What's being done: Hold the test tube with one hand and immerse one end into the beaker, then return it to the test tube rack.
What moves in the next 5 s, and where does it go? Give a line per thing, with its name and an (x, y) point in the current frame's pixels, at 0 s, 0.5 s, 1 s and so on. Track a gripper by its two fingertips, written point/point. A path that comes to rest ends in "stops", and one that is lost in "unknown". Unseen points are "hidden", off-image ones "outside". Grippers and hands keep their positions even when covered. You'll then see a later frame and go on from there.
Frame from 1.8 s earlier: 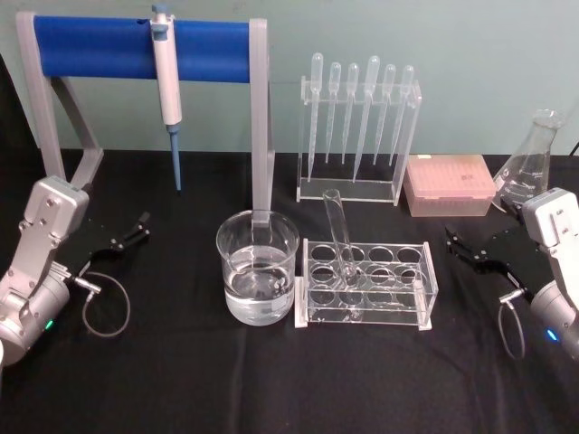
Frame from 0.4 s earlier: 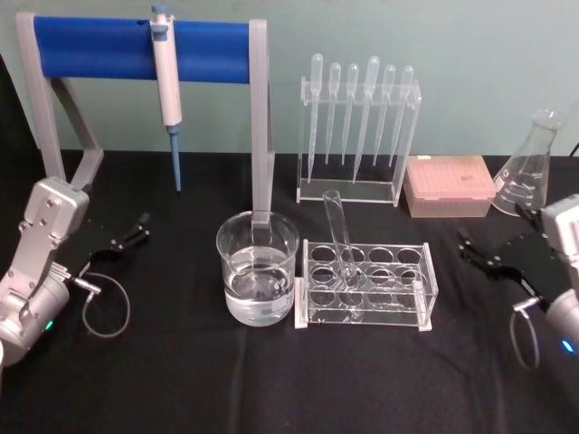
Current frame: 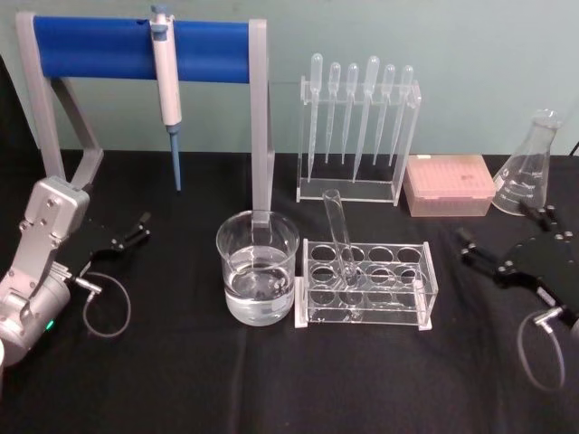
clear glass test tube: (343, 255) (343, 255) (343, 255) (343, 255) (349, 237) (359, 200) (364, 184) stops
robot's right gripper: (462, 239)/(519, 208) (347, 257)/(390, 216) (307, 244)/(347, 203) (309, 235)/(333, 211) (327, 218)/(337, 209) (348, 152)/(361, 144) stops

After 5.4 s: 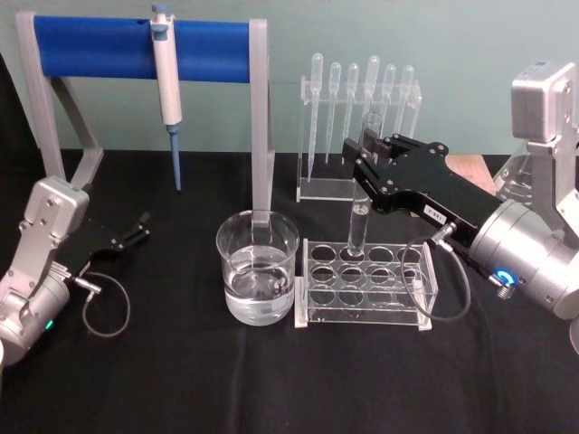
clear glass test tube: (364, 184) (364, 184) (364, 184) (364, 184) (341, 174) (292, 176) (268, 216) (265, 237) stops
robot's right gripper: (349, 152)/(361, 143) (349, 152)/(361, 143) (349, 152)/(361, 143) (349, 152)/(361, 143) (340, 141)/(353, 132) (263, 132)/(274, 123) (251, 197)/(261, 188) (246, 209)/(256, 200) stops

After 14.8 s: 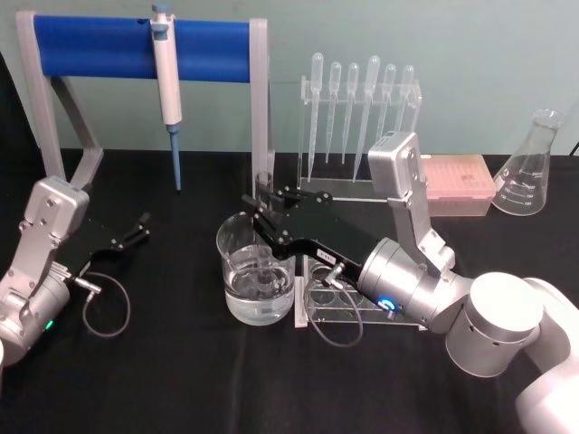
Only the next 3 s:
clear glass test tube: (264, 236) (291, 181) (355, 157) (380, 198) (359, 231) (347, 254) (342, 256)
robot's right gripper: (247, 206)/(258, 197) (257, 141)/(269, 130) (364, 119)/(377, 110) (369, 174)/(381, 166) (344, 202)/(355, 193) (329, 226)/(339, 217) (335, 256)/(362, 231)

